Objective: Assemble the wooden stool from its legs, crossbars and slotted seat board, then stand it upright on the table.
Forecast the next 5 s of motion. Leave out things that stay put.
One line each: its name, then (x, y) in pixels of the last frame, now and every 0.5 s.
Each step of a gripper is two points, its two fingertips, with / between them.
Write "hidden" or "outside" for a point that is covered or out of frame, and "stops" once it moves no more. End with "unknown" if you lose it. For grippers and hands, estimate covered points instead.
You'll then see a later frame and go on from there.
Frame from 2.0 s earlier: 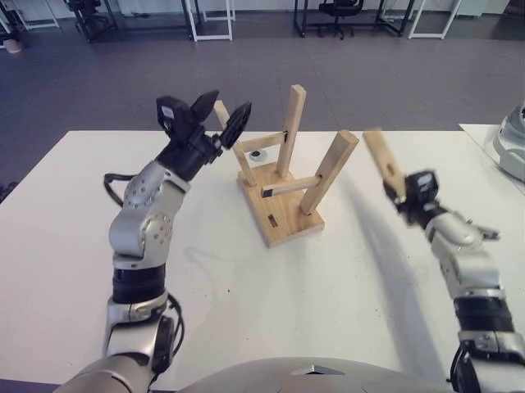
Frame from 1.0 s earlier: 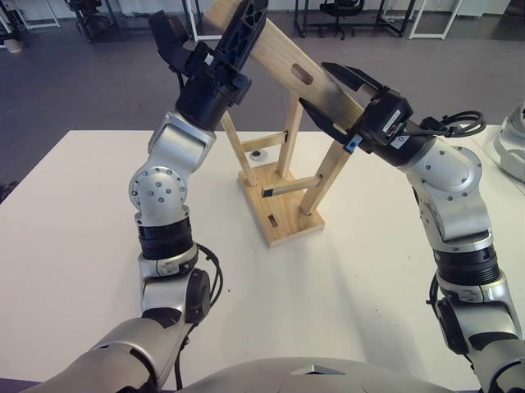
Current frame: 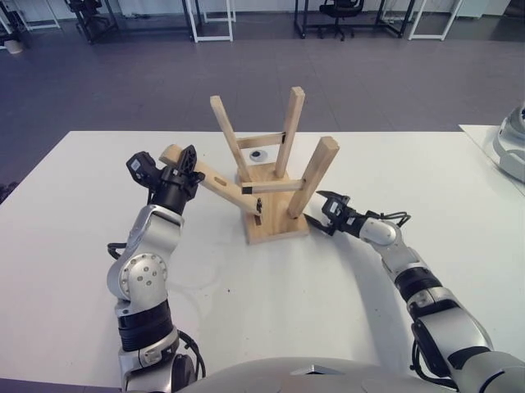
wooden stool frame: (274, 179) (264, 179) (254, 180) (250, 180) (247, 179) (244, 176) (249, 172) (254, 169) (260, 169) (260, 170) (243, 174)
slotted wooden leg: (213, 181) (209, 183) (204, 184) (204, 185) (204, 183) (205, 181) (211, 178) (216, 174) (223, 176) (224, 176) (198, 176)
left gripper: (181, 151)/(193, 145) (181, 152)/(192, 146) (180, 153)/(191, 148) (182, 152)/(193, 147) (183, 150)/(194, 146) (185, 149)/(196, 145) (193, 147)/(204, 142) (198, 148)/(221, 144) (197, 41)/(236, 42) (198, 63)/(232, 62) (135, 109)/(166, 106)
right gripper: (303, 214)/(316, 192) (317, 185)/(337, 165) (331, 156)/(358, 138) (292, 152)/(316, 127) (245, 168)/(256, 135) (237, 164)/(239, 129) (226, 123)/(237, 83) (230, 159)/(241, 127) (283, 54)/(319, 29) (284, 91)/(312, 77) (276, 156)/(289, 132)

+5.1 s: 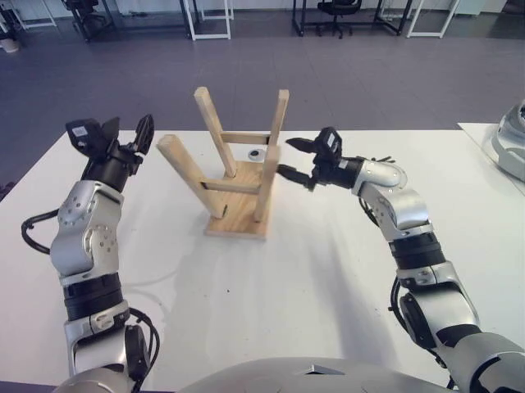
wooden stool frame: (239, 175) (231, 181) (232, 182) (242, 187) (282, 212) (301, 224) (297, 229) (296, 226) (295, 220) (297, 220) (299, 231)
slotted wooden leg: (192, 176) (173, 173) (174, 173) (186, 176) (225, 185) (247, 189) (242, 198) (245, 191) (244, 187) hidden (253, 232)
left gripper: (119, 117)/(150, 114) (131, 179)/(161, 182) (157, 165)/(181, 169) (167, 153)/(188, 154) (209, 150)/(228, 156) (223, 165)/(238, 182) (196, 252)/(210, 281) (205, 254)/(224, 277) (210, 253)/(232, 272) (204, 247)/(220, 273) (203, 241)/(212, 268)
right gripper: (275, 168)/(285, 142) (307, 100)/(332, 84) (312, 118)/(335, 109) (337, 118)/(361, 112) (360, 128)/(383, 118) (354, 181)/(370, 162) (369, 243)/(375, 217) (359, 260)/(369, 237) (358, 265)/(369, 244) (372, 271)/(380, 245) (379, 283)/(383, 255)

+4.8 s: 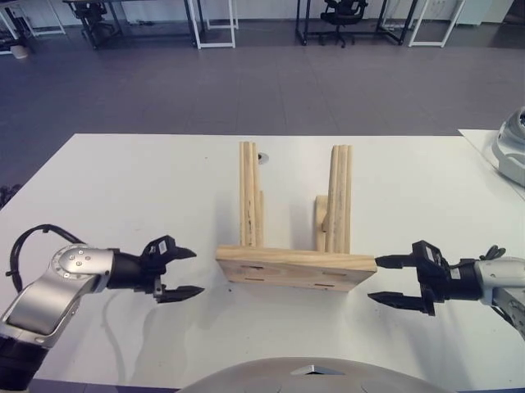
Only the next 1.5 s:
wooden stool frame: (295, 233) (305, 229) (316, 225) (322, 223)
slotted wooden leg: (256, 229) (249, 237) (242, 245) (238, 250)
left gripper: (197, 255)/(205, 289) (211, 220)/(221, 236) (225, 185)/(237, 183) (234, 164)/(247, 151)
right gripper: (367, 295)/(373, 260) (397, 265)/(398, 248) (427, 234)/(424, 236) (445, 216)/(439, 228)

